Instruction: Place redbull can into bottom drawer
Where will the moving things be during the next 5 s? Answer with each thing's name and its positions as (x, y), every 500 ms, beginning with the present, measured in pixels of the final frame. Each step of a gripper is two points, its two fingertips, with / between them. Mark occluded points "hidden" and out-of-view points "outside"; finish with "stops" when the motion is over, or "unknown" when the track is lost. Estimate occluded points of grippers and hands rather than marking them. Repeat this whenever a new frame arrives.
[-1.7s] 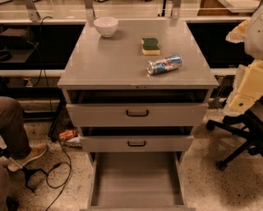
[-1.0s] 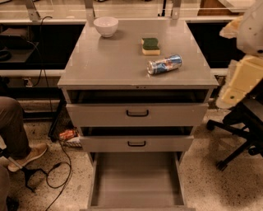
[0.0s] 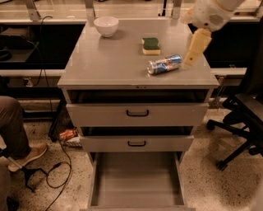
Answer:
Red Bull can: (164, 65) (164, 65) (164, 65) (164, 65) (164, 65) (165, 65) (168, 67) (175, 66) (188, 66) (186, 86) (185, 107)
robot gripper: (186, 66)/(181, 20) (172, 62)/(168, 22) (165, 66)/(162, 30) (162, 74)/(160, 40) (161, 78)/(159, 48) (161, 79)/(159, 55) (161, 75)/(161, 65) (167, 74)/(167, 63) (178, 74)/(179, 62) (176, 94)/(178, 82) (175, 113)/(176, 102)

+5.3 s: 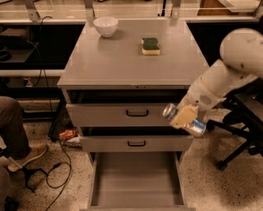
Red Bull can: (184, 120) (172, 156) (167, 170) (165, 174) (160, 180) (156, 187) (152, 187) (149, 181) (147, 179) (146, 177) (145, 178)
robot gripper: (173, 126)/(175, 115) (161, 160)/(164, 152) (157, 173)/(159, 166) (155, 177)/(157, 169) (151, 182)/(153, 175) (147, 187)/(150, 181) (144, 188)/(147, 182) (141, 181)/(143, 177) (139, 179)/(142, 175) (138, 177)/(140, 173) (137, 177)/(140, 174)

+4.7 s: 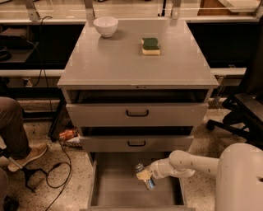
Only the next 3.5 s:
Red Bull can: (145, 177) (146, 179) (146, 181) (146, 182) (145, 184) stops
robot gripper: (137, 176)/(140, 172) (138, 178)/(140, 174) (138, 179)/(141, 176) (139, 181)/(141, 177) (137, 182)/(140, 178) (139, 182)/(142, 177) (147, 178)/(150, 174) (158, 173)/(160, 171)

